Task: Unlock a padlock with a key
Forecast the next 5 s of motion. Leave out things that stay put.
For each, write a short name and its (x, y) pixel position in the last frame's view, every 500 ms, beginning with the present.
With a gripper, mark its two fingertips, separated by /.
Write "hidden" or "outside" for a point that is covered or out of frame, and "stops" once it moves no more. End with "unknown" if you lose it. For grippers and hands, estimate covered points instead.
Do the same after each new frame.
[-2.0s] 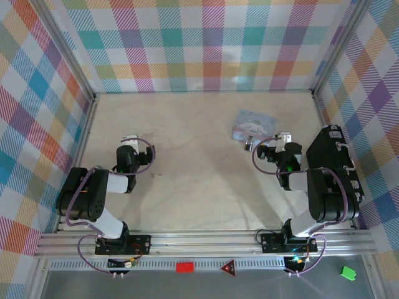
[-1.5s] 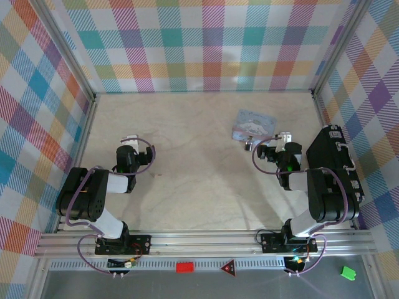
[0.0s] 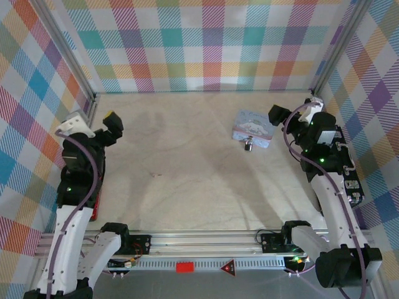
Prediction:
small metal key: (156, 175) (156, 175) (156, 175) (156, 175) (156, 175) (156, 175) hidden (184, 156) (196, 161) (201, 165) (202, 166)
robot's left gripper: (84, 125)/(109, 114) (121, 145)/(145, 142) (149, 160)/(166, 167) (146, 169)/(159, 172) (151, 173)/(158, 173) (150, 175)/(152, 175) (165, 159)/(165, 159) (188, 146)/(189, 146) (200, 154)/(200, 154) (203, 158)/(203, 158) (204, 159)/(204, 159)
robot's right gripper: (278, 106)/(299, 112) (269, 127)/(287, 135) (255, 139)/(272, 146) (254, 138)/(271, 145) (254, 140)/(271, 147) (252, 141)/(268, 149) (232, 146)/(249, 149) (210, 158)/(223, 155) (205, 163)/(211, 157) (205, 165)/(208, 161) (204, 167)/(206, 164)

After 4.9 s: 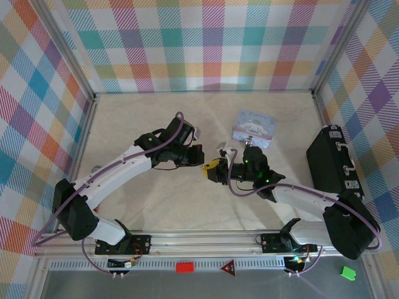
small metal key: (202, 166) (202, 166) (200, 166) (197, 168) (207, 153) (208, 145) (203, 141) (202, 141) stops
robot's left gripper: (203, 159)/(204, 159) (204, 160)/(205, 160) (201, 157)/(203, 157) (195, 144)/(206, 144) (179, 153)/(189, 150) (192, 142)/(197, 140) (196, 141)/(201, 139) (200, 142)/(203, 140) stops
robot's right gripper: (204, 167)/(206, 164) (204, 166)/(205, 165) (204, 163)/(204, 162) (199, 164)/(199, 164) (211, 149)/(211, 149) (213, 141)/(213, 142) (208, 139)/(208, 139) stops

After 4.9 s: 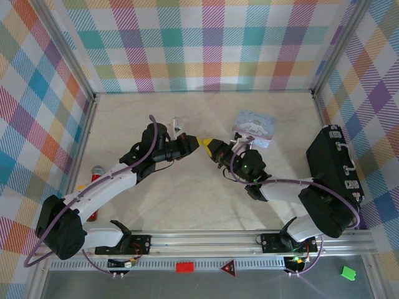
small metal key: (201, 141) (196, 134) (191, 158) (197, 157) (202, 153) (206, 148) (211, 143) (241, 143) (269, 154) (275, 162) (275, 163)
robot's left gripper: (201, 140)/(201, 140) (193, 133)/(193, 133) (188, 154)/(188, 154) (197, 153)/(197, 154) (199, 151)/(199, 151) (198, 149)/(198, 149) (192, 146)/(199, 149) (196, 138)/(210, 138) (236, 144)/(248, 145) (245, 140)/(255, 141) (249, 141)/(254, 142)
robot's right gripper: (207, 138)/(207, 138) (216, 135)/(220, 142) (209, 148)/(216, 149) (202, 148)/(205, 146) (202, 150)/(203, 149) (203, 148)/(203, 148) (205, 147)/(205, 147) (253, 143)/(253, 143) (279, 155)/(279, 155) (283, 164)/(283, 164) (284, 165)/(284, 165)

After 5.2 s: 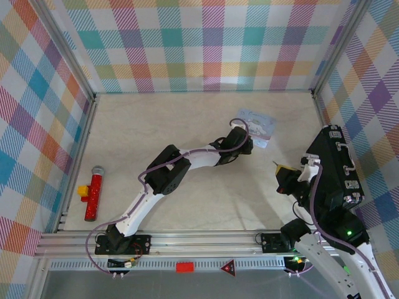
small metal key: (275, 163) (266, 163) (245, 164) (242, 169) (238, 173) (235, 176) (233, 177) (231, 179) (229, 180) (226, 176) (221, 170)
light blue tin box: (254, 128) (236, 133) (200, 144) (201, 148) (201, 152) (201, 154) (201, 154) (201, 154) (200, 152) (200, 150) (200, 147)
robot's left gripper: (251, 142)/(253, 142) (229, 146)/(231, 146) (195, 159)/(198, 158) (205, 171)/(207, 171) (203, 174)/(211, 173) (202, 173)/(212, 172) (204, 172)/(209, 172) (207, 172)/(209, 172) (206, 171)/(208, 170) (206, 166)/(207, 165) (207, 162)/(208, 161)
robot's right gripper: (283, 165)/(283, 165) (273, 164)/(273, 164) (251, 164)/(251, 164) (240, 168)/(240, 168) (241, 171)/(242, 171) (241, 176)/(241, 176) (237, 176)/(237, 176) (236, 178)/(236, 178) (234, 179)/(234, 179) (231, 175)/(232, 175) (226, 169)/(226, 169)

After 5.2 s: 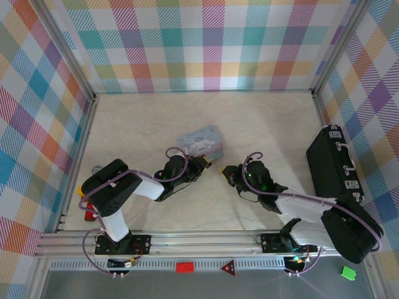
small metal key: (219, 168) (214, 165) (214, 167) (214, 168) (213, 166) (213, 165) (212, 164) (212, 164) (211, 162) stops
robot's right gripper: (223, 168)/(223, 168) (219, 165)/(220, 165) (218, 166)/(218, 166) (219, 167)/(219, 167) (219, 166)/(219, 166) (219, 164)/(219, 164) (218, 164)/(218, 164) (217, 163)/(217, 163) (217, 162)/(217, 162) stops

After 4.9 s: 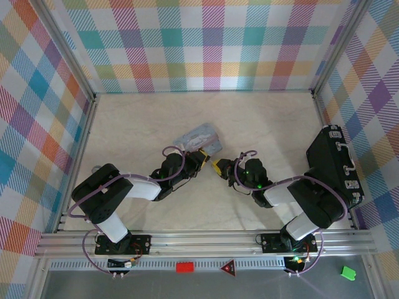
small metal key: (211, 161) (211, 159) (211, 157) (211, 154) (210, 154) (211, 153) (212, 153) (215, 155) (218, 158) (221, 161) (221, 162)
small padlock: (206, 157) (206, 156) (206, 154) (206, 151) (205, 151) (207, 150) (209, 150) (211, 152) (214, 155) (217, 158) (217, 158)
light blue tin box: (198, 143) (198, 142) (198, 141) (198, 141) (198, 141) (200, 142) (202, 142) (206, 144) (209, 147) (213, 149) (213, 150)
robot's left gripper: (207, 155)/(208, 154) (207, 154)/(208, 152) (207, 152)/(208, 151) (206, 149)/(206, 147) (206, 149)/(206, 147) (206, 148)/(207, 146) (210, 149)/(211, 148) (211, 149)/(212, 148) (215, 152)/(216, 150) (217, 155)/(218, 154) (217, 156)/(218, 154)
robot's right gripper: (216, 160)/(216, 160) (216, 158)/(216, 159) (216, 156)/(216, 156) (214, 153)/(214, 153) (215, 152)/(215, 152) (214, 151)/(214, 151) (215, 150)/(215, 150) (216, 151)/(216, 151) (219, 153)/(222, 160) (226, 160)/(231, 164) (226, 162)/(228, 164)

